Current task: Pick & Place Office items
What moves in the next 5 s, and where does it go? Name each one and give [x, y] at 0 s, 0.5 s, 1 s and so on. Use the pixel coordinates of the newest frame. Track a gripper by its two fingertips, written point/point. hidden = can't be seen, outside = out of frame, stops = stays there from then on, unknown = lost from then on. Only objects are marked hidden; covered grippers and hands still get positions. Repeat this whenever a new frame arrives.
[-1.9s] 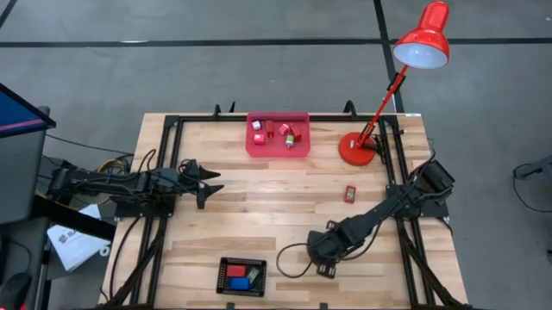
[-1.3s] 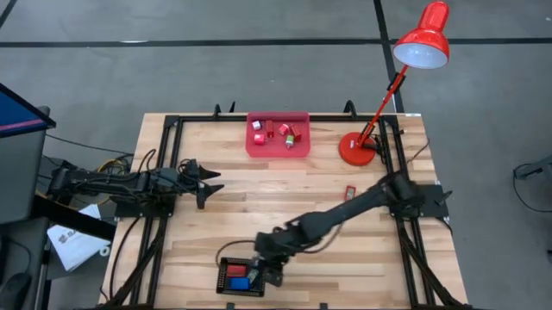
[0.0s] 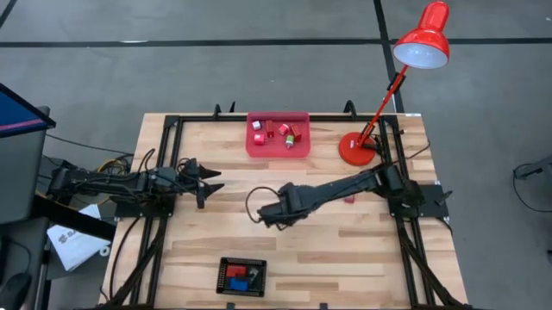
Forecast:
small red rectangular box: [349, 194] hidden hidden [349, 194] hidden hidden hidden hidden hidden [267, 260] [253, 271]
robot's right gripper: [295, 212]/[307, 205] [330, 198]/[345, 198] [343, 192]/[356, 196] [340, 193]/[352, 197] [347, 195]/[360, 199] [344, 194]/[356, 199] [347, 195]/[360, 200] [352, 197]/[356, 199] [314, 224]/[316, 224] [267, 270]/[269, 268] [259, 279]/[260, 276]

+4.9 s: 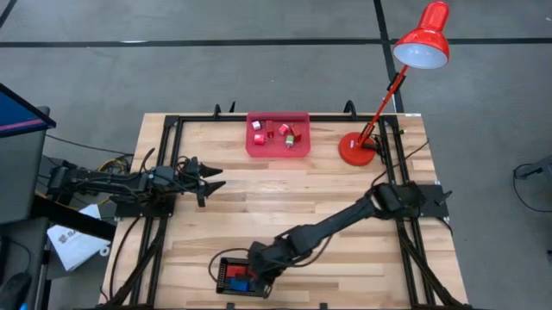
robot's right gripper: [260, 281]/[261, 278] [256, 277]/[257, 274] [251, 282]/[253, 276] [264, 281]/[268, 267] [289, 243]/[293, 231] [307, 220]/[308, 209] [336, 202]/[336, 191] [345, 204]/[343, 193] [349, 201]/[345, 191] stops

